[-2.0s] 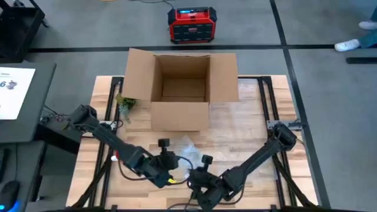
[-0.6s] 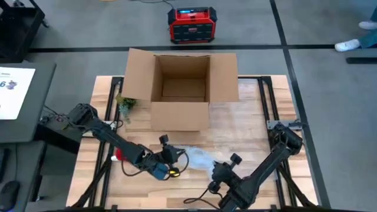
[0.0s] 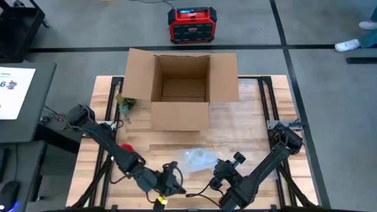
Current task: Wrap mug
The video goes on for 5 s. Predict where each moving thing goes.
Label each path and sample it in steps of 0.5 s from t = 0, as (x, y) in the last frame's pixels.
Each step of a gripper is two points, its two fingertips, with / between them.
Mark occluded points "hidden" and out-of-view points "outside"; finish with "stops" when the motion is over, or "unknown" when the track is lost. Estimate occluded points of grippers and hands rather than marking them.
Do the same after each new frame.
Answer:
left gripper: (184, 188)/(186, 193) (201, 169)/(203, 172) (199, 155)/(200, 158) (200, 155)/(200, 157) (199, 155)/(200, 157) (191, 156)/(191, 158) (183, 157)/(183, 159) (185, 159)/(186, 161) (183, 161)/(184, 163) (184, 158)/(185, 160) (186, 155)/(187, 157)
right gripper: (216, 161)/(218, 159) (216, 161)/(218, 159) (215, 163)/(217, 161) (211, 167)/(214, 162) (195, 162)/(196, 156) (192, 159)/(192, 153) (192, 157)/(192, 152) (191, 155)/(191, 152) (189, 156)/(189, 154) (190, 155)/(190, 152) (192, 153)/(192, 150)

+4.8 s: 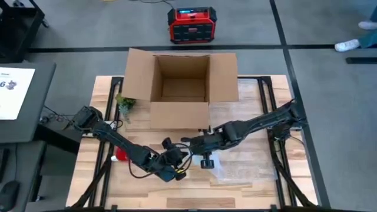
bubble wrap sheet: (201, 157) (201, 157) (201, 157) (201, 157) (201, 157) (203, 157) (206, 157) (208, 156) (210, 155) stops
left gripper: (188, 153)/(188, 154) (184, 159)/(184, 161) (183, 159)/(184, 161) (186, 155)/(187, 157) (189, 154)/(190, 157) (191, 157)/(192, 159) (190, 160)/(191, 162) (186, 162)/(186, 164) (181, 165)/(182, 167) (182, 163)/(182, 165) (182, 161)/(183, 163)
right gripper: (193, 151)/(193, 148) (189, 156)/(189, 153) (199, 157)/(199, 153) (204, 159)/(204, 152) (201, 159)/(201, 153) (201, 157)/(201, 153) (200, 155)/(200, 153) (197, 157)/(197, 154) (195, 158)/(195, 155) stops

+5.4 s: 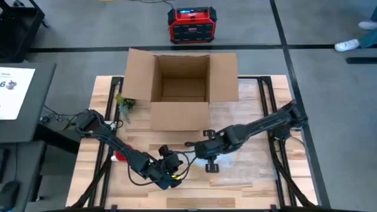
right gripper: (200, 155)/(200, 151) (221, 155)/(220, 148) (204, 158)/(203, 153) (200, 158)/(200, 155) (199, 158)/(199, 154) (196, 160)/(196, 155) (201, 161)/(201, 156) (197, 162)/(197, 158) (201, 161)/(200, 157) (203, 160)/(203, 156) (198, 160)/(198, 156)

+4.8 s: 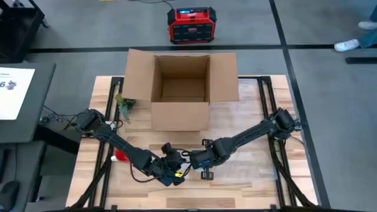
light blue mug: (206, 160) (204, 161) (204, 161) (205, 161) (206, 160) (207, 158) (208, 158) (214, 154) (219, 151) (224, 150) (225, 150)
bubble wrap sheet: (209, 159) (206, 160) (204, 161) (205, 161) (206, 160) (208, 158) (209, 157) (216, 154) (221, 151) (226, 150) (228, 150)
left gripper: (186, 159)/(187, 161) (186, 160)/(187, 162) (186, 162)/(186, 164) (186, 160)/(186, 162) (182, 165)/(182, 166) (173, 171)/(173, 175) (184, 163)/(186, 167) (188, 163)/(190, 167) (187, 163)/(189, 169) (186, 163)/(188, 169) (188, 168)/(190, 173)
right gripper: (196, 163)/(196, 159) (203, 159)/(203, 154) (213, 163)/(212, 155) (204, 163)/(203, 155) (203, 162)/(202, 155) (199, 161)/(199, 157) (199, 160)/(199, 157) (207, 156)/(207, 153) (211, 154)/(211, 150) (216, 152)/(216, 148) (219, 151)/(219, 147)

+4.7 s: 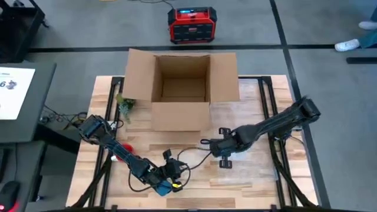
light blue mug: (226, 150) (225, 150) (225, 150) (212, 132) (196, 110) (185, 91) (189, 95) (194, 114) (183, 115) (177, 86) (180, 112)
bubble wrap sheet: (229, 150) (228, 150) (227, 150) (211, 132) (192, 110) (179, 91) (183, 96) (189, 115) (177, 115) (173, 84) (175, 112)
open cardboard box: (181, 90) (181, 90) (181, 90) (181, 90) (181, 90) (181, 89) (187, 98) (195, 117) (193, 126) stops
large bubble wrap sheet: (242, 134) (242, 134) (242, 134) (242, 134) (242, 134) (242, 134) (242, 136) (244, 140) (246, 145) stops
left gripper: (186, 163)/(188, 169) (190, 171)/(191, 176) (193, 178)/(194, 183) (187, 177)/(188, 181) (177, 173)/(178, 177) (172, 171)/(174, 176) (172, 178)/(173, 183) (165, 183)/(166, 188) (154, 174)/(157, 180) (156, 169)/(166, 171) (152, 169)/(161, 177)
right gripper: (219, 151)/(219, 148) (219, 151)/(219, 147) (220, 150)/(220, 147) (211, 131)/(211, 127) (200, 107)/(200, 103) (191, 89)/(191, 85) (194, 94)/(193, 91) (200, 111)/(199, 108) (190, 113)/(189, 110) (185, 85)/(184, 82) (187, 109)/(186, 105)

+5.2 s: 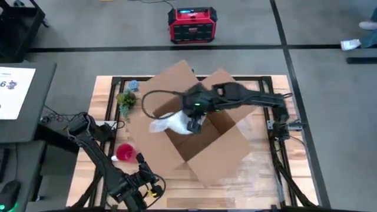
light blue mug: (181, 123) (178, 122) (176, 126) (177, 126) (181, 116) (183, 102) (183, 88) stops
bubble wrap sheet: (176, 123) (178, 121) (176, 126) (177, 126) (181, 116) (183, 102) (181, 88) stops
open cardboard box: (192, 125) (188, 121) (185, 118) (185, 118) (189, 106) (191, 91) (189, 80) stops
large bubble wrap sheet: (246, 145) (245, 144) (244, 144) (244, 144) (245, 143) (244, 142) (242, 140) (242, 140) (239, 141) (229, 145) (220, 146)
left gripper: (150, 169)/(160, 179) (155, 168)/(170, 171) (155, 168)/(170, 171) (153, 166)/(170, 168) (147, 145)/(160, 149) (145, 135)/(153, 138) (155, 158)/(159, 159) (168, 160)/(170, 162) (179, 136)/(180, 142) (179, 137)/(180, 140) (177, 154)/(178, 156)
right gripper: (188, 118)/(187, 115) (181, 119)/(179, 115) (181, 120)/(176, 111) (207, 131)/(204, 121) (196, 136)/(195, 129) (184, 134)/(184, 130) (189, 139)/(189, 134) (226, 178)/(226, 173) (223, 186)/(223, 184) (203, 177)/(204, 175) (211, 178)/(212, 174)

